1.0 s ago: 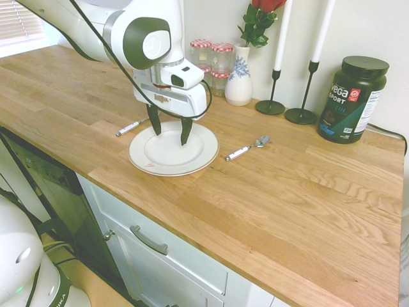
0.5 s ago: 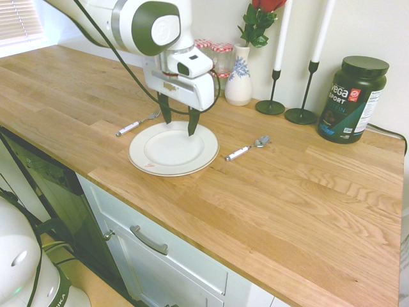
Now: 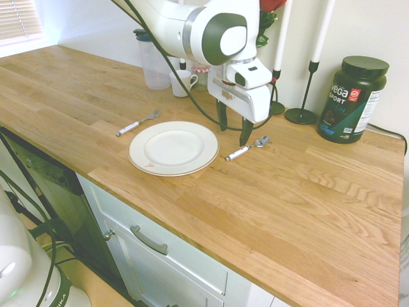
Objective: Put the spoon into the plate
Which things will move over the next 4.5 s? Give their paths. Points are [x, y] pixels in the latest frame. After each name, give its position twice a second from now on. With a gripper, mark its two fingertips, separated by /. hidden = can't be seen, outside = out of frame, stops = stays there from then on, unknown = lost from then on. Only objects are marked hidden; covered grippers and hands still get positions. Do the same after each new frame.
white-handled spoon: [247, 148] [247, 148] [247, 148] [247, 148] [247, 148] [238, 136] [205, 121] [172, 132] [169, 137] [169, 141]
gripper: [244, 144]/[226, 130] [255, 155]/[238, 141] [252, 155]/[237, 143] [244, 152]/[236, 146] [242, 152]/[241, 152] [244, 138]/[243, 138] [195, 123]/[194, 123] [168, 136]/[167, 135] [165, 139]/[164, 138] [166, 140]/[161, 138]

